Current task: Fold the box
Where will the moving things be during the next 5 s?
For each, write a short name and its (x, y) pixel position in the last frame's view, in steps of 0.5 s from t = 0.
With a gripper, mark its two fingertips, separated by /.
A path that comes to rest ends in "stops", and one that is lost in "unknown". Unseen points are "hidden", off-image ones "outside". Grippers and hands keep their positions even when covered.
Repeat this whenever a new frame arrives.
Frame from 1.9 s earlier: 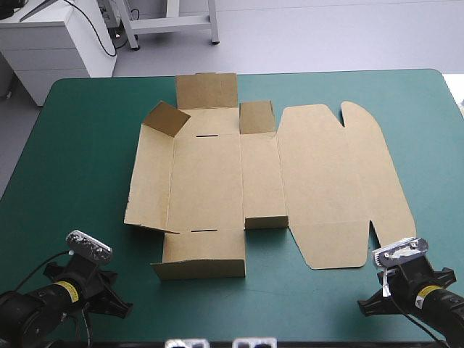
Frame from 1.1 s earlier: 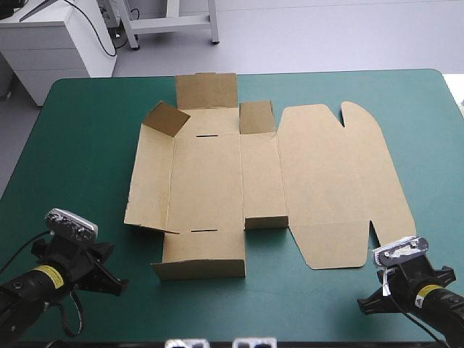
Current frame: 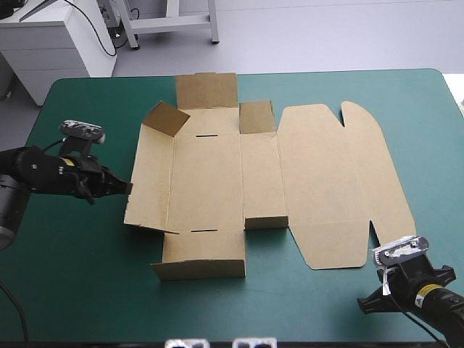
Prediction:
brown cardboard box: (268, 183) (268, 183) (268, 183) (268, 183) (268, 183) (269, 183) (274, 170) (278, 180) (275, 225) (272, 233) (267, 237)
left gripper: (107, 168)/(121, 187) (63, 169)/(78, 177) (82, 162)/(98, 173) (116, 187)/(130, 189) (138, 198)/(152, 195) (148, 200)/(156, 196) (158, 176)/(162, 174) (181, 147)/(184, 147) (216, 133)/(218, 136) (216, 140)/(219, 143) (215, 144)/(218, 147)
right gripper: (381, 275)/(379, 278) (381, 275)/(379, 278) (381, 275)/(379, 278) (381, 275)/(379, 278) (381, 275)/(379, 278) (381, 275)/(379, 278) (381, 275)/(379, 278) (380, 272)/(378, 276) (379, 264)/(376, 267) (381, 230)/(379, 233) (374, 193)/(371, 197)

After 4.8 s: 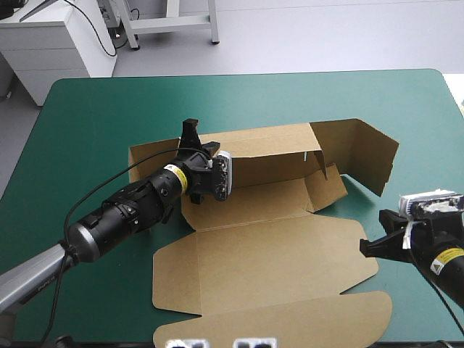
brown cardboard box: (270, 236) (265, 238) (260, 240) (256, 242) (252, 242) (247, 243) (236, 243) (232, 242) (221, 241) (223, 239) (226, 238)
left gripper: (216, 144)/(219, 146) (214, 145)/(217, 147) (212, 146)/(215, 149) (211, 146)/(214, 149) (211, 146)/(213, 149) (210, 146)/(213, 148) (209, 145)/(212, 148) (204, 141)/(207, 143) (190, 132)/(193, 135) (196, 130)/(198, 133) (200, 129)/(203, 132)
right gripper: (383, 212)/(380, 215) (364, 172)/(361, 176) (345, 132)/(342, 136) (331, 106)/(328, 110) (332, 125)/(329, 129) (332, 144)/(329, 147) (326, 157)/(323, 160) (338, 161)/(335, 164) (316, 166)/(313, 169) (307, 173)/(305, 176) (298, 179)/(296, 183)

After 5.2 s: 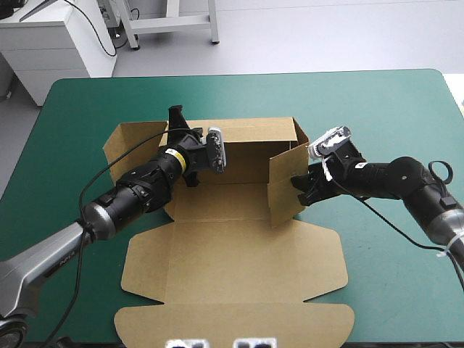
brown cardboard box: (228, 238) (233, 238) (237, 239) (253, 238) (269, 237) (284, 236) (284, 236) (287, 240) (286, 242) (283, 238) (283, 236)
left gripper: (200, 128)/(203, 131) (204, 128)/(207, 131) (206, 128)/(209, 131) (209, 127)/(212, 137) (212, 126)/(215, 144) (210, 125)/(213, 149) (128, 121)/(125, 139) (99, 128)/(101, 143) (85, 135)/(89, 149) stops
right gripper: (293, 178)/(291, 182) (285, 176)/(290, 181) (288, 174)/(297, 177) (298, 167)/(306, 170) (308, 160)/(314, 163) (318, 153)/(323, 157) (318, 154)/(323, 157) (323, 162)/(329, 164) (324, 167)/(330, 167) (314, 155)/(322, 153) (310, 150)/(323, 147)

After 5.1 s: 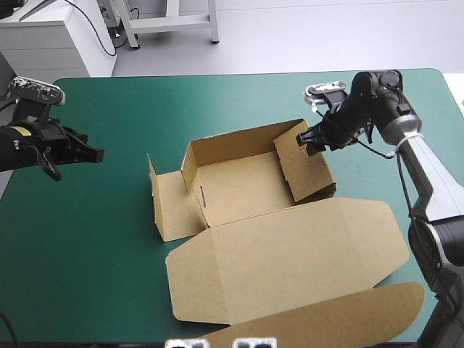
brown cardboard box: (283, 236) (284, 236) (287, 233) (295, 213) (292, 210) (286, 204) (286, 200) (280, 193) (271, 183) (261, 173) (258, 174)
left gripper: (87, 136)/(91, 151) (87, 137)/(91, 151) (88, 142)/(92, 155) (86, 166)/(98, 181) (111, 176)/(123, 189) (145, 174)/(154, 184) (175, 161)/(178, 170) (189, 142)/(189, 148) (190, 136)/(193, 141) (187, 122)/(196, 123) (182, 120)/(190, 121)
right gripper: (310, 154)/(323, 150) (313, 182)/(334, 175) (321, 174)/(328, 172) (338, 148)/(344, 149) (338, 145)/(345, 146) (331, 141)/(338, 142) (331, 138)/(337, 139) (328, 132)/(334, 132) (322, 125)/(328, 126) (311, 118)/(317, 119) (309, 120)/(316, 121)

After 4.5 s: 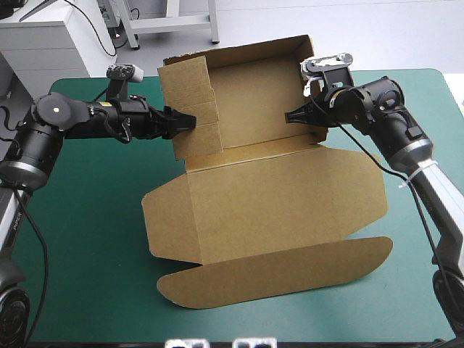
brown cardboard box: (260, 173) (258, 175) (255, 177) (248, 201) (243, 221) (244, 231) (249, 234) stops
left gripper: (187, 120)/(196, 122) (182, 120)/(189, 121) (176, 119)/(182, 121) (175, 139)/(180, 140) (173, 156)/(178, 156) (168, 161)/(180, 162) (161, 151)/(179, 150) (154, 129)/(170, 122) (125, 128)/(130, 133) (99, 172)/(96, 191) (98, 243)/(100, 260)
right gripper: (310, 117)/(316, 118) (309, 120)/(315, 121) (308, 123)/(315, 124) (302, 146)/(308, 145) (296, 166)/(303, 165) (296, 175)/(302, 173) (293, 170)/(301, 168) (286, 152)/(298, 151) (283, 143)/(297, 142) (285, 148)/(297, 147) (287, 159)/(296, 157)

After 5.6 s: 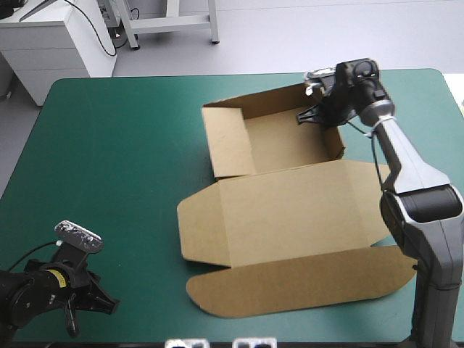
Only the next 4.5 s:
brown cardboard box: (293, 202) (371, 178) (393, 177) stops
left gripper: (98, 277)/(102, 292) (99, 273)/(102, 289) (102, 268)/(104, 284) (102, 268)/(104, 284) (102, 267)/(104, 283) (105, 267)/(106, 284) (108, 268)/(109, 284) (116, 269)/(116, 284) (130, 271)/(127, 283) (135, 274)/(131, 285)
right gripper: (323, 128)/(330, 127) (436, 125)/(439, 125) (455, 124)/(463, 128) (452, 108)/(463, 115) (449, 91)/(462, 96) (395, 98)/(414, 107) (352, 157)/(367, 158) (353, 223)/(364, 213) (361, 269)/(366, 262) (363, 277)/(367, 270)

